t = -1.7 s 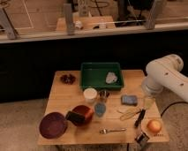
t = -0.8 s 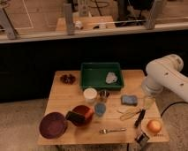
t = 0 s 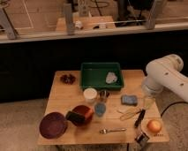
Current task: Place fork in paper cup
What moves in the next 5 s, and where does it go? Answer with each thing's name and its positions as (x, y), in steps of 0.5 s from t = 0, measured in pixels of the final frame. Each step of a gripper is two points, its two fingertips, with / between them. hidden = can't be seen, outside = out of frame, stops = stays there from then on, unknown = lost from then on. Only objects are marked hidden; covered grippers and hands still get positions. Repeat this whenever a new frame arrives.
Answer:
robot's right gripper: (144, 109)/(139, 87) (144, 109)/(139, 87) (144, 109)/(139, 87) (144, 109)/(139, 87) (144, 109)/(139, 87) (144, 109)/(139, 87) (144, 109)/(139, 87) (144, 109)/(139, 87) (142, 111)/(137, 90) (131, 122)/(125, 100) (125, 133)/(117, 111)

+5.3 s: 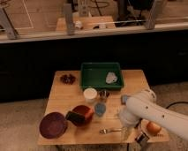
metal fork: (112, 130) (112, 130) (112, 130) (112, 130) (112, 131) (111, 126) (109, 115) (106, 103) (102, 96) (95, 93) (93, 92)
robot's right gripper: (123, 139)/(114, 116) (116, 144)/(108, 120) (114, 143)/(107, 121) (114, 140)/(107, 122) (110, 134)/(108, 128) (110, 129)/(109, 128) (115, 112)/(114, 111) (106, 99)/(106, 98) (101, 93)/(101, 92) (94, 92)/(94, 91) (94, 91)/(94, 90)

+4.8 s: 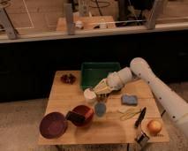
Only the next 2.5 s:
metal fork: (95, 93) (90, 90) (88, 88) (88, 89) hidden hidden
robot's right gripper: (95, 92)/(94, 91) (90, 88)/(90, 87) (87, 85)/(87, 84) (88, 91)/(86, 83) (92, 98)/(89, 81) (93, 98)/(91, 81)

